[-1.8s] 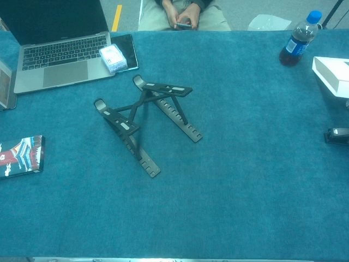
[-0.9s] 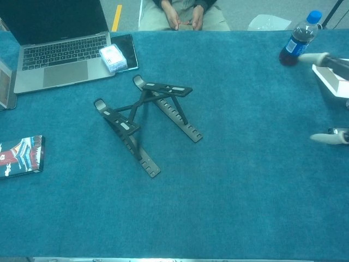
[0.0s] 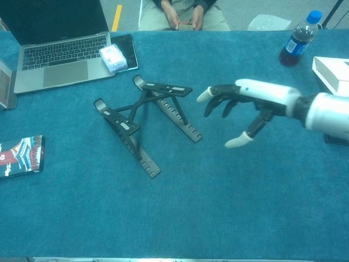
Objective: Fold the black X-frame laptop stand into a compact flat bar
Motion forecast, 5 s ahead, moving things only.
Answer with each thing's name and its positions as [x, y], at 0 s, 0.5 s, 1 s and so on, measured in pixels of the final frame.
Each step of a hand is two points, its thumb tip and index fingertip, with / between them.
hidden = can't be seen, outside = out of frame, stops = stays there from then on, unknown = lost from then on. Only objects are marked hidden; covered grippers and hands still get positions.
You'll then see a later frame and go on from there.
black X-frame laptop stand: [146, 116] [145, 115] [142, 109] [134, 98] [127, 92] [125, 92] [125, 92] [125, 92] [124, 93] stops
right robot hand: [226, 145]/[197, 100] [196, 145]/[169, 104] [174, 115]/[148, 75] [154, 94]/[132, 52] [142, 81]/[122, 40] [140, 78]/[121, 36] [147, 89]/[128, 48] [152, 103]/[134, 65] [151, 107]/[135, 66] [153, 103]/[137, 56] [155, 103]/[139, 58]

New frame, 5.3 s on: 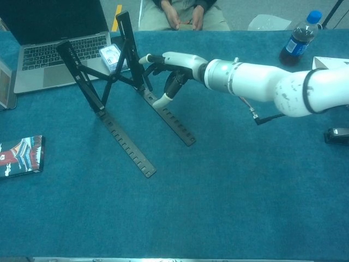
left robot hand: outside outside outside [27, 147]/[55, 101] [46, 145]/[77, 98] [73, 137]/[105, 94] [90, 128]/[117, 91] [95, 126]/[116, 93] [83, 126]/[104, 95] [66, 120]/[88, 89] [61, 104]/[77, 75]
right robot hand: [153, 106]/[140, 62] [145, 104]/[134, 61] [168, 88]/[154, 40] [196, 58]/[185, 8] [207, 47]/[198, 0] [208, 47]/[199, 0] [209, 49]/[199, 0] [210, 50]/[200, 0] [210, 51]/[200, 0] [210, 50]/[202, 0] [213, 47]/[209, 0]

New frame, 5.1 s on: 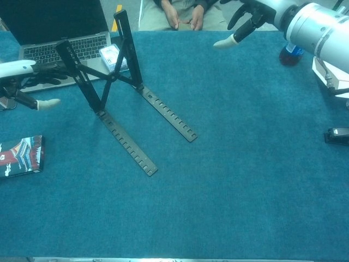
black X-frame laptop stand: [122, 93] [136, 106] [142, 123] stops
left robot hand: [59, 101]/[75, 73] [67, 109]/[93, 74] [56, 127]/[85, 91] [47, 125]/[73, 87] [52, 124]/[77, 86] [62, 127]/[86, 95] [70, 139]/[87, 116] [73, 144]/[95, 116] [84, 141]/[112, 109] [96, 136]/[123, 105] [103, 133]/[130, 103]
right robot hand: [214, 46]/[210, 0] [215, 46]/[210, 0] [211, 53]/[201, 1] [211, 78]/[192, 16] [213, 93]/[184, 34] [209, 94]/[178, 36] [212, 99]/[180, 46] [210, 103]/[176, 54] [205, 104]/[167, 57] [204, 111]/[169, 64] [202, 121]/[175, 75]

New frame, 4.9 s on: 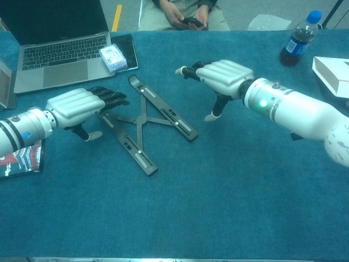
black X-frame laptop stand: [142, 123] [142, 123] [142, 123] [143, 123] [143, 124] [140, 127] [132, 133] stops
left robot hand: [102, 133]/[129, 103] [107, 131]/[134, 102] [109, 130]/[136, 102] [111, 130]/[138, 103] [113, 131]/[139, 104] [115, 132]/[140, 104] [116, 133]/[142, 103] [105, 130]/[131, 100] [82, 129]/[109, 98] [74, 128]/[99, 94] [84, 136]/[108, 104]
right robot hand: [205, 120]/[176, 73] [190, 126]/[169, 80] [185, 135]/[165, 93] [185, 138]/[166, 97] [183, 141]/[164, 99] [178, 145]/[158, 103] [171, 153]/[150, 109] [172, 153]/[151, 108] [172, 151]/[151, 106] [174, 148]/[153, 103] [173, 152]/[152, 108]

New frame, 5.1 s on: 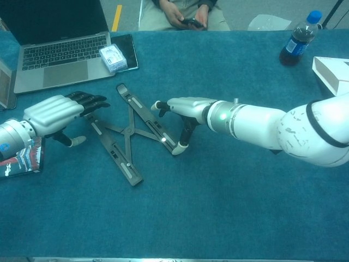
left robot hand: [86, 138]/[110, 105] [95, 142]/[118, 109] [98, 143]/[122, 110] [100, 143]/[124, 111] [103, 144]/[127, 111] [109, 146]/[133, 113] [102, 141]/[127, 108] [69, 126]/[94, 88] [82, 145]/[113, 110] [99, 150]/[132, 120] [114, 149]/[147, 124]
right robot hand: [173, 153]/[152, 109] [170, 156]/[149, 111] [172, 156]/[151, 112] [174, 157]/[153, 113] [171, 161]/[150, 117] [167, 165]/[144, 120] [168, 163]/[143, 117] [170, 154]/[138, 108] [190, 115]/[163, 63] [203, 101]/[179, 47] [214, 96]/[193, 41]

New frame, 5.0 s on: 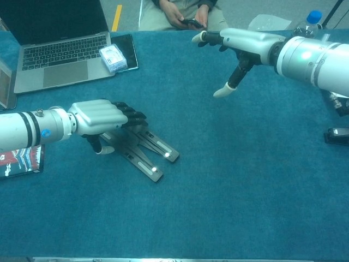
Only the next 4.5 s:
left robot hand: [114, 149]/[147, 124] [116, 151]/[148, 127] [118, 153]/[150, 128] [120, 154]/[151, 129] [123, 153]/[151, 131] [123, 152]/[151, 128] [112, 138]/[141, 105] [66, 112]/[84, 68] outside outside
right robot hand: [214, 96]/[193, 41] [213, 98]/[192, 44] [213, 99]/[193, 46] [212, 101]/[191, 47] [211, 101]/[190, 47] [212, 99]/[192, 46] [227, 94]/[210, 39] [263, 89]/[253, 31] outside outside

